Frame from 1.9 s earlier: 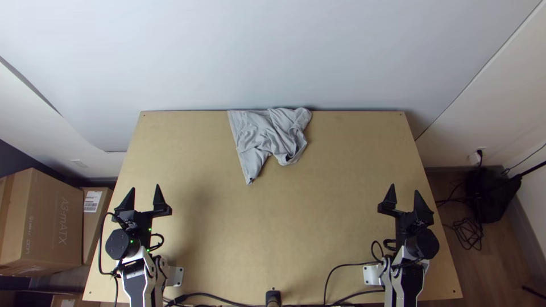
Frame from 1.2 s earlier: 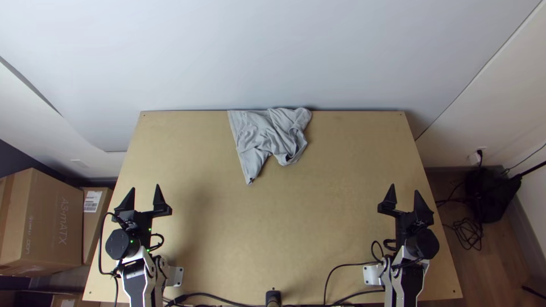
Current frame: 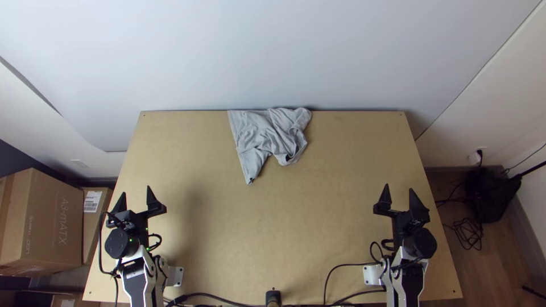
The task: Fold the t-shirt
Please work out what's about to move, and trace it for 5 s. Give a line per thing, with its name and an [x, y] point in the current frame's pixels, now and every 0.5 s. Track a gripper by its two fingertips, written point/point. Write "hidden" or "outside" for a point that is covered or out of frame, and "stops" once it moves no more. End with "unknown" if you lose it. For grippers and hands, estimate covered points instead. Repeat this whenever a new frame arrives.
robot's left gripper: [127, 192]/[154, 186] [121, 193]/[150, 188] [107, 180]/[138, 174] [92, 174]/[125, 165] [106, 183]/[137, 175] [108, 185]/[138, 177] [111, 188]/[141, 180] [107, 188]/[138, 179] [106, 191]/[137, 182] [121, 181]/[151, 176] [183, 166]/[207, 173]
robot's right gripper: [386, 183]/[412, 188] [386, 180]/[414, 183] [374, 159]/[404, 155] [338, 128]/[367, 115] [298, 118]/[322, 105] [277, 119]/[298, 110] [271, 133]/[293, 128] [268, 141]/[289, 137] [267, 143]/[288, 139] [283, 127]/[304, 125] [322, 124]/[345, 125]

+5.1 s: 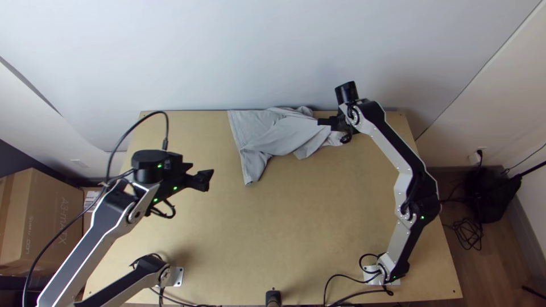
light grey t-shirt: [277, 137] [287, 138] [301, 145] [303, 146] [305, 143] [307, 139] [309, 130] [306, 114] [282, 141] [269, 211] [273, 223]
robot's left gripper: [193, 165]/[216, 172] [230, 175]/[250, 187] [242, 179]/[261, 191] [247, 179]/[265, 193] [244, 176]/[261, 189] [238, 165]/[256, 175] [202, 127]/[227, 135] [133, 84]/[168, 86] outside/[47, 100] [23, 165]/[68, 168] [157, 166]/[183, 167]
robot's right gripper: [326, 124]/[349, 125] [345, 125]/[370, 128] [372, 133]/[398, 138] [374, 135]/[401, 140] [372, 135]/[398, 141] [372, 136]/[399, 141] [375, 118]/[405, 120] [408, 63]/[447, 65] [496, 91]/[537, 83] [458, 146]/[491, 129] [329, 161]/[352, 157]

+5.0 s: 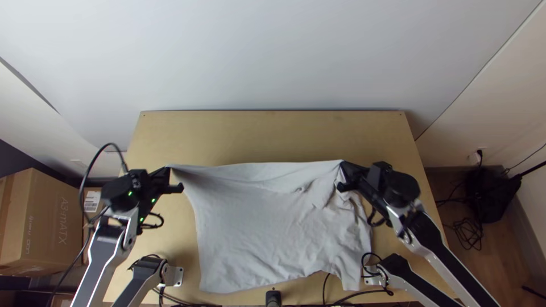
light grey t-shirt: [273, 223] [272, 210] [271, 197] stops
robot's left gripper: [157, 166]/[183, 167] [173, 151]/[194, 148] [179, 132]/[198, 127] [170, 125]/[190, 117] [172, 154]/[197, 152] [169, 162]/[193, 162] [167, 165]/[192, 165] [184, 204]/[206, 219] [186, 232]/[200, 253] [192, 248]/[198, 274] [200, 249]/[206, 274]
robot's right gripper: [329, 161]/[352, 157] [308, 135]/[328, 136] [309, 116]/[327, 120] [339, 110]/[358, 120] [363, 151]/[384, 163] [359, 199]/[380, 207] [351, 205]/[372, 211] stops

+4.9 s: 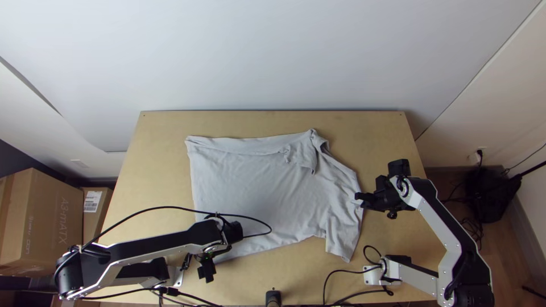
light grey t-shirt: [270, 194] [277, 188] [279, 176] [267, 140] [262, 96] [260, 97] [289, 207] [282, 204] [274, 201] [269, 196] [269, 180]
robot's left gripper: [199, 249]/[205, 275] [203, 245]/[212, 269] [190, 183]/[211, 193] [144, 123]/[173, 126] [98, 59]/[133, 58] outside/[22, 41] outside/[38, 153] [144, 171]/[171, 170] [168, 155]/[191, 153] [177, 131]/[198, 128] [182, 119]/[202, 116]
robot's right gripper: [351, 203]/[372, 208] [353, 200]/[375, 205] [361, 173]/[383, 176] [366, 118]/[391, 119] [378, 34]/[410, 34] [465, 32]/[505, 30] [515, 116]/outside [352, 161]/[375, 159] [336, 143]/[357, 146] [333, 123]/[352, 128] [333, 109]/[350, 115]

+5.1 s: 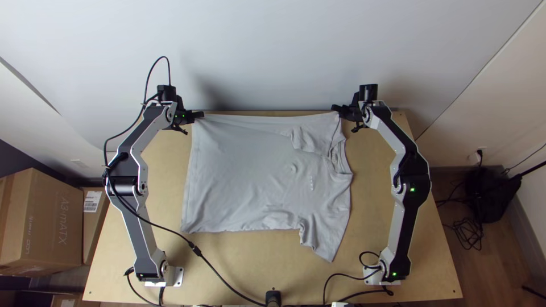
robot's left gripper: [182, 118]/[202, 115] [180, 125]/[200, 121] [177, 141]/[197, 137] [178, 152]/[198, 148] [168, 154]/[188, 148] [156, 157]/[176, 152] [153, 160]/[174, 155] [154, 168]/[176, 165] [158, 213]/[179, 223] [173, 225]/[191, 239] [178, 223]/[195, 235]
robot's right gripper: [333, 108]/[350, 114] [336, 109]/[354, 116] [337, 126]/[356, 132] [332, 144]/[351, 150] [345, 141]/[365, 148] [350, 188]/[372, 196] [338, 233]/[361, 238] [328, 238]/[350, 239] [324, 235]/[346, 235] [325, 231]/[346, 230] [326, 225]/[348, 225]

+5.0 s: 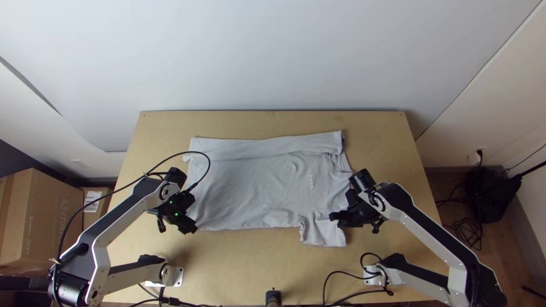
light grey t-shirt: [270, 185] [270, 184] [268, 176] [266, 167] [265, 161] stops
robot's left gripper: [178, 223]/[195, 235] [168, 220]/[186, 230] [171, 196]/[189, 205] [172, 166]/[191, 173] [182, 146]/[185, 146] [189, 146]/[189, 146] [183, 148]/[201, 152] [175, 153]/[191, 152] [184, 159]/[196, 157] [205, 156]/[218, 155] [190, 164]/[204, 161]
robot's right gripper: [326, 225]/[348, 225] [340, 218]/[362, 221] [337, 193]/[360, 194] [332, 162]/[353, 164] [327, 142]/[347, 144] [325, 140]/[344, 142] [330, 132]/[350, 134] [334, 106]/[350, 118] [340, 94]/[345, 113] [344, 85]/[347, 104] [346, 87]/[348, 106]

